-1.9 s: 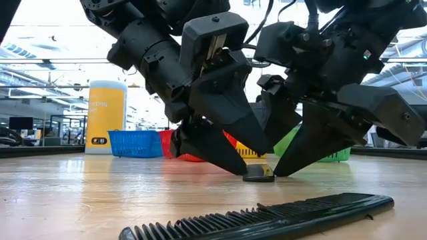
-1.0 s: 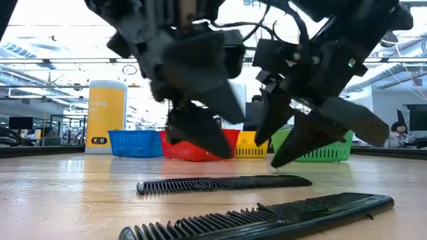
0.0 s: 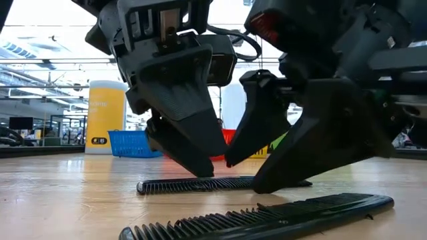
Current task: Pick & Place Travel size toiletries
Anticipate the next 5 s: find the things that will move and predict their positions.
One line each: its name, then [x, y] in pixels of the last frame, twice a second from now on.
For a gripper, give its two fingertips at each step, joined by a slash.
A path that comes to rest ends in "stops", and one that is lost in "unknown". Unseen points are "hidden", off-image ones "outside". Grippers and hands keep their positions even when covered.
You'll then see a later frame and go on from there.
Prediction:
black comb: [224, 184] [224, 184] [224, 185] [217, 186] [195, 181] [196, 182] [201, 181] [214, 179] [204, 179] [217, 175] [236, 167]
robot's left gripper: [205, 195]/[213, 180] [236, 176]/[248, 144] [209, 184]/[219, 147] [165, 182]/[166, 156] [231, 146]/[246, 115] [177, 139]/[193, 120] [222, 164]/[247, 135] [209, 156]/[228, 124] [187, 189]/[206, 170] [218, 176]/[237, 152] [219, 175]/[237, 147]
robot's right gripper: [237, 188]/[216, 163] [236, 194]/[222, 170] [234, 195]/[224, 173] [232, 194]/[222, 171] [233, 195]/[222, 172] [229, 193]/[216, 167] [225, 191]/[212, 165] [226, 192]/[214, 167] [227, 193]/[215, 168] [224, 193]/[213, 171] [222, 192]/[212, 170]

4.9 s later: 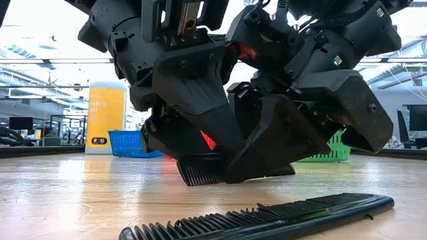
black comb: [235, 168] [243, 164] [254, 153] [237, 125] [219, 97] [202, 69] [200, 66] [201, 67] [197, 63] [185, 56] [144, 54]
robot's left gripper: [220, 175]/[237, 147] [218, 174]/[234, 144] [205, 128]/[212, 95] [173, 42]/[179, 25] [160, 52]/[162, 41] [170, 55]/[171, 43] [177, 79]/[177, 72] [177, 71]/[177, 63] [177, 68]/[177, 68] [165, 55]/[165, 55] [128, 58]/[128, 58]
robot's right gripper: [221, 191]/[211, 170] [223, 190]/[218, 184] [223, 167]/[223, 167] [200, 105]/[200, 105] [180, 84]/[180, 84] [176, 70]/[176, 70] [174, 66]/[174, 66] [175, 69]/[175, 69] [175, 69]/[175, 69] [180, 73]/[181, 74] [211, 35]/[213, 42]

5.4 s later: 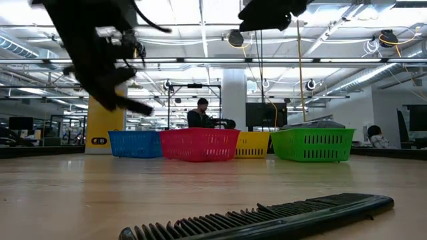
black comb: [127, 104] [143, 123] [143, 132] hidden hidden hidden hidden hidden hidden hidden hidden
black comb with bent teeth: [262, 219] [262, 219] [262, 219] [262, 219] [262, 219] [254, 214] [215, 192] [193, 179] [196, 177] [179, 175] [174, 178]
robot's left gripper: [114, 108]/[114, 108] [134, 129]/[134, 129] [140, 128]/[142, 128] [154, 99]/[164, 94] [170, 26]/[173, 10] outside [181, 9]/outside [167, 68]/[169, 52] [155, 151]/[165, 129] [188, 173]/[205, 150] [199, 170]/[211, 141]
robot's right gripper: [237, 17]/[238, 28] [245, 11]/[245, 24] [243, 6]/[243, 19] [250, 7]/[245, 20] outside/[234, 23] [288, 178]/[241, 158] [247, 189]/[234, 167] [213, 179]/[210, 162] [207, 176]/[203, 160] [219, 185]/[205, 166] [209, 180]/[200, 165]

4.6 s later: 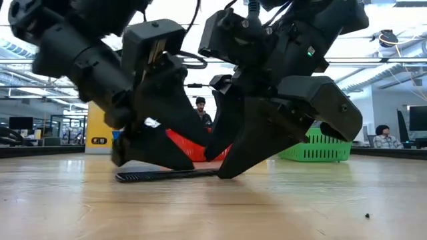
black comb with bent teeth: [175, 175] [173, 179] [174, 181] [175, 181] [175, 181] [175, 181] [175, 181] [175, 181] [157, 179] [117, 175] [99, 171]
robot's left gripper: [198, 167]/[213, 142] [195, 173]/[204, 142] [194, 169]/[205, 132] [183, 132]/[193, 92] [167, 95]/[175, 24] [158, 130]/[169, 67] [175, 129]/[183, 72] [173, 168]/[179, 115] [102, 218]/[104, 170] [66, 177]/[67, 156] [93, 136]/[99, 126]
robot's right gripper: [218, 184]/[204, 165] [209, 180]/[200, 164] [207, 179]/[196, 163] [206, 179]/[196, 163] [211, 182]/[199, 165] [215, 182]/[199, 163] [238, 119]/[218, 110] [222, 86]/[207, 83] [221, 85]/[206, 83] [223, 87]/[208, 84] [189, 92]/[183, 87]

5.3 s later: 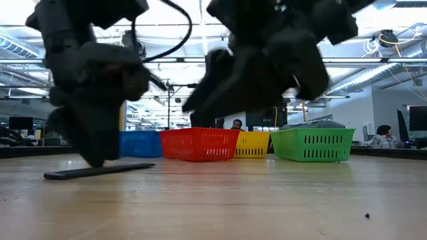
black comb with bent teeth: [99, 171] [200, 177] [188, 176] [179, 176] [175, 179] [175, 179] [175, 179] [181, 181] [175, 185] [176, 183] [196, 162]
robot's left gripper: [102, 173]/[115, 166] [168, 175]/[177, 157] [175, 172]/[183, 157] [181, 167]/[188, 150] [201, 186]/[207, 158] [199, 137]/[202, 105] [155, 186]/[163, 174] [178, 190]/[186, 173] [169, 185]/[166, 159] [179, 176]/[171, 146] [201, 137]/[191, 95]
robot's right gripper: [184, 116]/[176, 107] [197, 165]/[187, 150] [210, 143]/[201, 131] [210, 189]/[206, 171] [201, 193]/[199, 180] [208, 202]/[204, 185] [209, 204]/[205, 187] [207, 202]/[203, 185] [205, 201]/[198, 184] [200, 197]/[191, 182] [208, 203]/[203, 194]

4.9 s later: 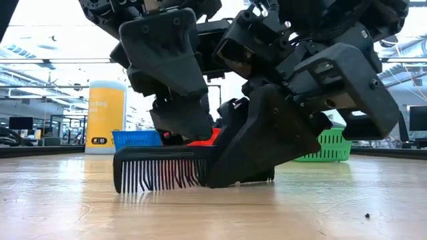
black comb with bent teeth: [194, 167] [205, 140] [212, 111] [203, 80] [190, 69] [170, 64] [149, 59] [145, 87] [144, 123] hidden hidden
robot's left gripper: [202, 136]/[192, 94] [193, 104]/[181, 61] [175, 69]/[169, 48] [182, 80]/[179, 69] [182, 84]/[181, 78] [182, 77]/[182, 77] [146, 58]/[146, 58] [140, 104]/[140, 104] [143, 127]/[143, 127] [144, 123]/[155, 120] [130, 29]/[128, 12]
robot's right gripper: [208, 204]/[202, 193] [205, 198]/[205, 198] [204, 112]/[204, 112] [199, 92]/[199, 92] [190, 79]/[190, 79] [194, 85]/[195, 85] [199, 74]/[202, 76] [205, 38]/[208, 47] [206, 37]/[208, 46] [206, 32]/[209, 42] outside/[264, 2]

